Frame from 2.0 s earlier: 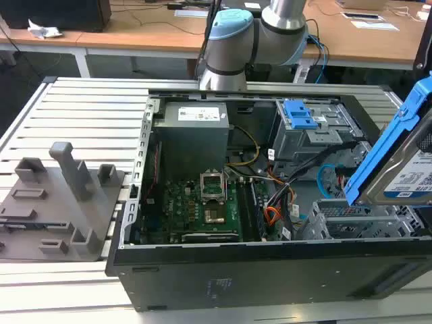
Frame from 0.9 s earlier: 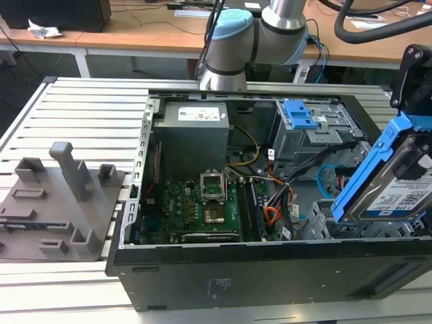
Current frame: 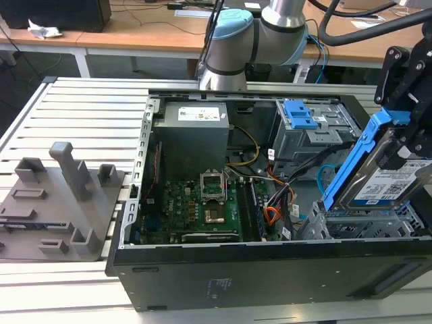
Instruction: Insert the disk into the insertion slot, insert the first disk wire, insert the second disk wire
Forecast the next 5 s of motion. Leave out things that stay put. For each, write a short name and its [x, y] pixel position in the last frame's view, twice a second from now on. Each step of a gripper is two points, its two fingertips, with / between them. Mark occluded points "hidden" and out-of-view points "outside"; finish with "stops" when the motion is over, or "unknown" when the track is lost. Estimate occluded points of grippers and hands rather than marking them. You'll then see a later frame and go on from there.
hard disk in blue caddy: [390, 165] [387, 167] [382, 173] [377, 180] [372, 185] [370, 187] [363, 197] [351, 217] [348, 221] stops
gripper: [375, 147]/[386, 164] [370, 149]/[381, 165] [367, 154]/[377, 170] [361, 163]/[370, 179] [358, 168]/[366, 184] [354, 173]/[363, 189] [353, 174]/[362, 190] [353, 172]/[363, 192] [354, 176]/[361, 189] [357, 181]/[358, 183] [357, 182]/[357, 182]

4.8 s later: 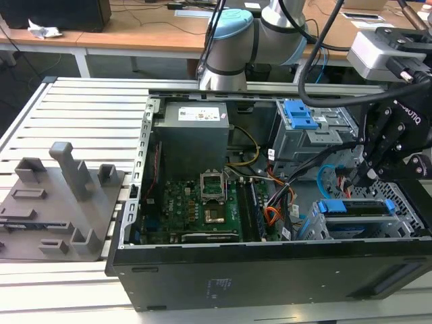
gripper: [357, 182]/[357, 182] [363, 184]/[363, 184] [360, 190]/[360, 191] [357, 197]/[357, 197] [357, 197]/[357, 197] [357, 197]/[357, 197] [355, 191]/[361, 204] [365, 188]/[371, 200] [366, 178]/[373, 189] [358, 164]/[365, 175] [352, 156]/[358, 166]

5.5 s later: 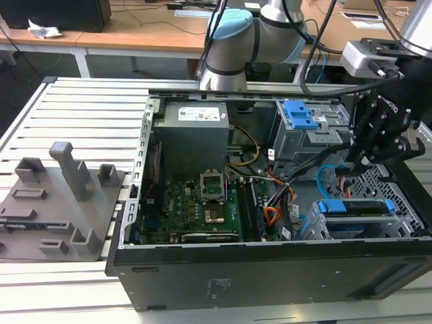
red and black disk power wire: [345, 182] [345, 182] [345, 182] [345, 182] [345, 182] [349, 180] [353, 184] [356, 188] [359, 192] stops
gripper: [349, 161]/[354, 171] [346, 165]/[352, 174] [346, 166]/[352, 175] [348, 169]/[350, 172] [348, 169]/[350, 172] [355, 169]/[356, 172] [358, 172]/[360, 175] [366, 186]/[368, 189] [370, 193]/[372, 197] stops

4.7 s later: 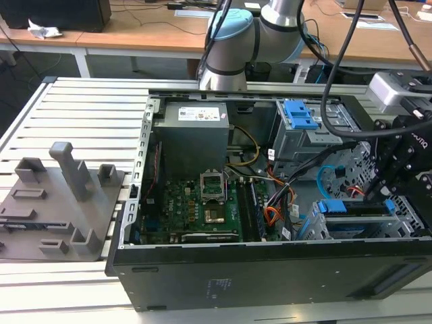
gripper: [369, 194]/[372, 198] [368, 195]/[370, 199] [369, 196]/[371, 199] [370, 196]/[372, 199] [370, 198]/[372, 201] [369, 199]/[371, 202] [369, 192]/[376, 203] [377, 184]/[382, 192] [384, 182]/[384, 183] [371, 183]/[371, 183] [368, 183]/[368, 183]

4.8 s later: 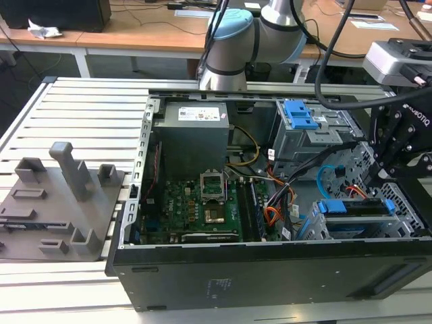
gripper: [368, 183]/[368, 183] [368, 183]/[368, 183] [368, 183]/[368, 183] [365, 178]/[371, 188] [360, 169]/[366, 180] [349, 162]/[355, 173] [338, 164]/[344, 174] [334, 167]/[340, 177] [333, 169]/[340, 178] [336, 172]/[338, 176] [342, 185]/[344, 189]

